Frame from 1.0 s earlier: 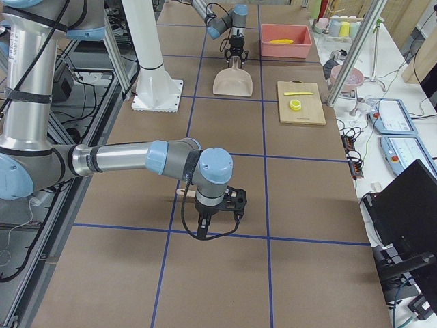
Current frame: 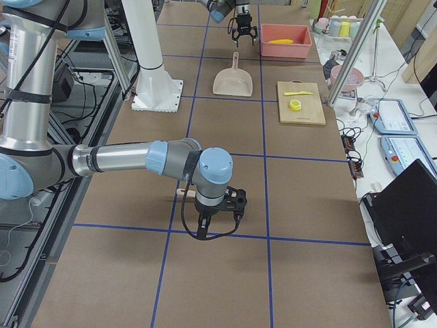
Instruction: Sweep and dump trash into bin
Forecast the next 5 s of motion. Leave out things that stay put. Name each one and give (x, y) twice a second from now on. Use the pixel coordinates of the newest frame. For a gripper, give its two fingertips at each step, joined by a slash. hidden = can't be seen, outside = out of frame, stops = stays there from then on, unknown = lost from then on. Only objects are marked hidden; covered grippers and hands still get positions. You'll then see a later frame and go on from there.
robot's left gripper: (252, 49)/(238, 50) (268, 23)/(256, 28) (260, 1)/(254, 4) outside outside stops

